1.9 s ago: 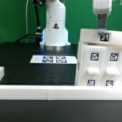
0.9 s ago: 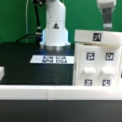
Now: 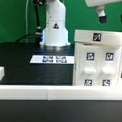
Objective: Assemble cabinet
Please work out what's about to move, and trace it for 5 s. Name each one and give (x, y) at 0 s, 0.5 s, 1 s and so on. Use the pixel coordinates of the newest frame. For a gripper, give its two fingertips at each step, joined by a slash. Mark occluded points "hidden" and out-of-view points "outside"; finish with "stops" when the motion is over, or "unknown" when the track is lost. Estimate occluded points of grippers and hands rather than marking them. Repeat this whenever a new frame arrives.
white cabinet body with two doors: (98, 68) (98, 68) (98, 68) (98, 68) (98, 68) (98, 68) (98, 68) (98, 68) (96, 68) (95, 68) (95, 68)
gripper: (104, 23)/outside (100, 23)/outside (92, 24)/outside (90, 24)/(121, 22) (95, 26)/(120, 24) (98, 30)/(116, 28) (96, 34)/(110, 31) (91, 36)/(105, 33) (91, 36)/(102, 34) (89, 36)/(104, 34) (85, 36)/(106, 36)

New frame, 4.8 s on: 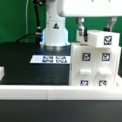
white cabinet top block: (98, 38) (97, 39) (97, 39) (99, 39) (101, 39) (102, 39) (101, 39) (100, 40) stops
white cabinet body with two doors: (94, 68) (97, 68) (97, 68) (98, 68) (99, 68) stops
gripper: (86, 36)/(105, 35) (88, 36)/(110, 36) (89, 35)/(110, 37) (93, 36)/(109, 37) (99, 36)/(108, 36) (103, 36)/(104, 37) (106, 36)/(102, 37) (107, 35)/(103, 36) (110, 26)/(108, 24) (102, 28)/(116, 26) (96, 27)/outside

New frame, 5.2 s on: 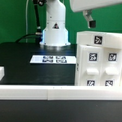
white cabinet top block: (100, 40) (100, 40) (100, 40) (100, 40) (100, 40) (100, 40) (100, 40) (101, 40) (103, 40) (100, 40) (100, 40)
gripper: (94, 28)/outside (90, 26)/outside (90, 27)/(121, 24) (94, 30)/(119, 28) (100, 32)/(117, 31) (94, 38)/(112, 36) (93, 38)/(108, 36) (93, 38)/(109, 37) (90, 37)/(111, 37) (92, 37)/(114, 37) (92, 36)/(113, 37)

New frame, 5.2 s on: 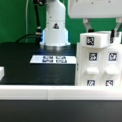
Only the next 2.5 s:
gripper: (93, 36)/(112, 37) (97, 36)/(108, 37) (100, 36)/(105, 37) (100, 36)/(106, 39) (100, 36)/(107, 39) (100, 36)/(108, 39)

